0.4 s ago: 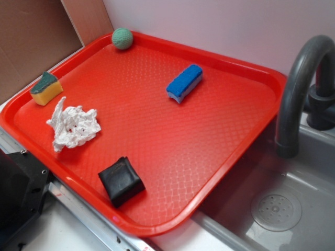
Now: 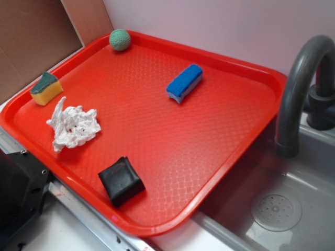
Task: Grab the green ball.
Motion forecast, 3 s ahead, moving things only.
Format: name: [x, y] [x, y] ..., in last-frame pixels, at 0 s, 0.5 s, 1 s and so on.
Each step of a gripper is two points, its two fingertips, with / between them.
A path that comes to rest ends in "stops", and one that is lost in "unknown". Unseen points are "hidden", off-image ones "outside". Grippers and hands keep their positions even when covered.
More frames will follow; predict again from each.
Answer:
robot's right gripper: outside outside/[30, 1] [50, 6]/[77, 16] [87, 17]/[111, 27] [104, 24]/[126, 34] [110, 37]/[130, 47] [114, 39]/[126, 45]

